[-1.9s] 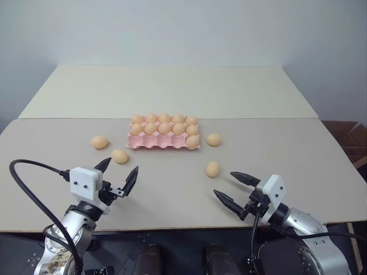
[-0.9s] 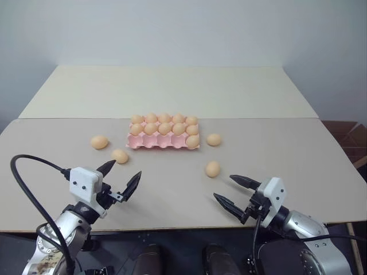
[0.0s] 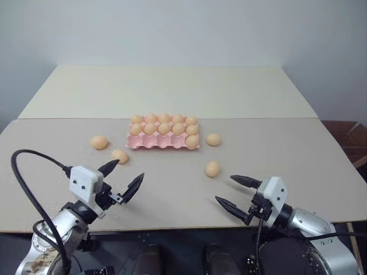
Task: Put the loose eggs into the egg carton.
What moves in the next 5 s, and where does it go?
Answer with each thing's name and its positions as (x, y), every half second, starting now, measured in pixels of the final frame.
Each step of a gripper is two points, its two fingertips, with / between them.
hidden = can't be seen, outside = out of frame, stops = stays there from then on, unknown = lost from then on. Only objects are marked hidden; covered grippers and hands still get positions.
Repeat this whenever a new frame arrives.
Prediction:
brown egg: (212, 169) (212, 169) (212, 169) (212, 169) (209, 165) (196, 150) (179, 135) (177, 136) (175, 137) (174, 139) (173, 139)
left gripper: (120, 159)/(144, 172) (126, 163)/(143, 183) (127, 160)/(141, 182) (130, 161)/(144, 183) (127, 165)/(141, 189) (107, 168)/(125, 188) (106, 159)/(125, 179) (109, 155)/(128, 176) (112, 151)/(131, 173) (114, 148)/(133, 170) (116, 148)/(135, 167)
right gripper: (215, 197)/(230, 176) (207, 183)/(223, 163) (200, 179)/(214, 159) (201, 177)/(214, 159) (200, 170)/(212, 156) (188, 155)/(199, 140) (170, 139)/(178, 122) (168, 140)/(176, 120) (166, 141)/(174, 119) (155, 138)/(168, 114) (181, 156)/(197, 136)

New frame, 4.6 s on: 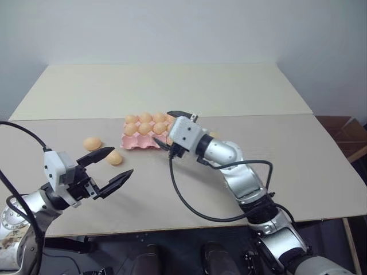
brown egg: (210, 138) (210, 138) (211, 138) (211, 139) (212, 139) (212, 139) (211, 139) (211, 137) (211, 134) (172, 132) (155, 132)
left gripper: (115, 148)/(134, 170) (116, 148)/(136, 167) (123, 152)/(142, 171) (126, 152)/(144, 172) (129, 152)/(147, 173) (133, 152)/(149, 175) (136, 152)/(151, 175) (130, 154)/(146, 175) (123, 155)/(140, 174) (102, 157)/(121, 171) (101, 149)/(121, 164)
right gripper: (153, 137)/(167, 113) (188, 160)/(205, 142) (202, 170)/(221, 153) (204, 165)/(224, 148) (206, 159)/(227, 142) (207, 146)/(225, 129) (202, 144)/(218, 127) (204, 141)/(218, 127) (206, 138)/(217, 127) (164, 134)/(177, 126) (149, 135)/(162, 126)

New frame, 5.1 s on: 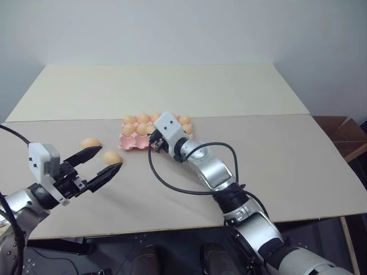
brown egg: (154, 132) (155, 136) (156, 138) (158, 139) (158, 139) (160, 139) (162, 139) stops
brown egg: (112, 158) (112, 158) (112, 158) (114, 158) (115, 157) (116, 156) (118, 156) stops
brown egg: (91, 144) (91, 144) (91, 144) (92, 144) (93, 143) (95, 142) (98, 141) stops
left gripper: (102, 147)/(122, 163) (105, 147)/(125, 163) (106, 148)/(126, 163) (101, 152)/(122, 165) (94, 154)/(117, 166) (97, 151)/(121, 160) (101, 149)/(126, 155) (102, 148)/(129, 152) (104, 147)/(131, 148) (107, 149)/(132, 150) (109, 151)/(130, 151)
right gripper: (147, 136)/(161, 126) (144, 133)/(159, 122) (140, 128)/(157, 116) (145, 127)/(160, 114) (187, 174)/(195, 154) (196, 193)/(199, 168) (196, 193)/(199, 167) (197, 188)/(200, 163) (198, 184)/(202, 159) stops

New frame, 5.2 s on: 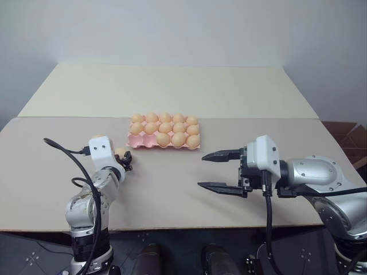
brown egg: (120, 154) (125, 140) (137, 131) (147, 135) (147, 136) (150, 137) stops
left gripper: (110, 151)/(128, 152) (116, 138)/(133, 138) (129, 130)/(145, 130) (139, 134)/(154, 134) (138, 135)/(153, 135) (136, 134)/(158, 135) (127, 141)/(151, 143) (116, 151)/(141, 153) (102, 156)/(129, 158) (86, 146)/(114, 147) (80, 139)/(106, 139)
right gripper: (197, 183)/(201, 159) (200, 180)/(205, 155) (201, 178)/(207, 153) (198, 173)/(205, 148) (194, 166)/(202, 141) (193, 167)/(201, 142) (194, 170)/(203, 147) (196, 173)/(206, 153) (196, 177)/(208, 157) (189, 172)/(200, 151) (178, 164)/(189, 142)

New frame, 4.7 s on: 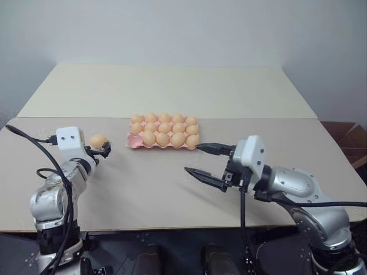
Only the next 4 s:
brown egg: (99, 142) (100, 142) (98, 143) (103, 139) (132, 134) (130, 137) (131, 139) (134, 139) (135, 140)
left gripper: (80, 142)/(108, 143) (79, 137)/(104, 136) (83, 138)/(103, 137) (93, 136)/(111, 135) (124, 131)/(140, 132) (121, 135)/(136, 135) (122, 135)/(140, 136) (106, 132)/(130, 132) (99, 132)/(126, 131)
right gripper: (184, 168)/(196, 146) (173, 161)/(184, 139) (172, 160)/(183, 137) (174, 158)/(185, 136) (179, 158)/(190, 136) (178, 160)/(189, 137) (177, 159)/(188, 137) (182, 154)/(195, 134) (187, 151)/(201, 133)

